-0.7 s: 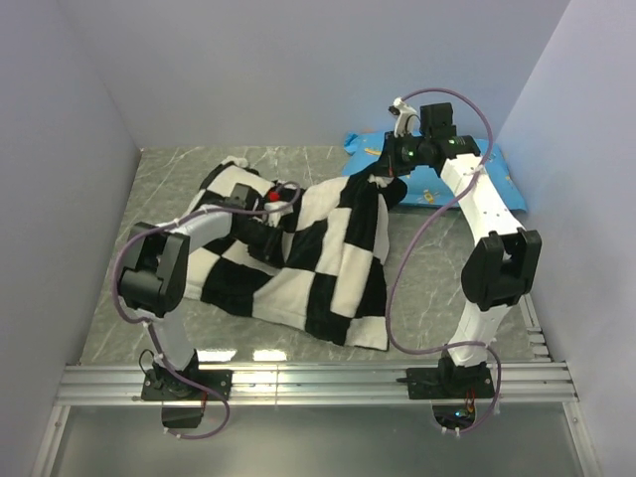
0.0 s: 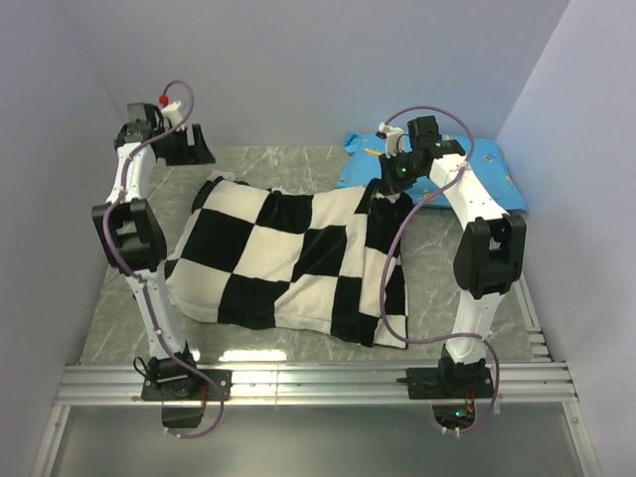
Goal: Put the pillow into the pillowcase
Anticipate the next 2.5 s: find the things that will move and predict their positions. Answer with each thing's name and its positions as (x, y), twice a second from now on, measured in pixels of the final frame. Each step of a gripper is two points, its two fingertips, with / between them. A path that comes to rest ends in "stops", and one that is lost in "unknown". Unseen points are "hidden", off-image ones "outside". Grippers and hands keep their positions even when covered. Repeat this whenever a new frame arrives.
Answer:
black and white checkered pillowcase: (290, 260) (290, 264) (288, 240) (278, 223) (271, 240) (265, 256)
robot's left gripper: (196, 162)/(217, 160) (212, 186)/(230, 181) (218, 166)/(218, 166) (116, 88)/(116, 88) (114, 221)/(144, 232) (143, 221)/(174, 229)
robot's right gripper: (380, 194)/(380, 194) (380, 203)/(380, 203) (379, 167)/(379, 167) (395, 122)/(395, 122) (391, 282)/(402, 244) (371, 231)/(395, 208)

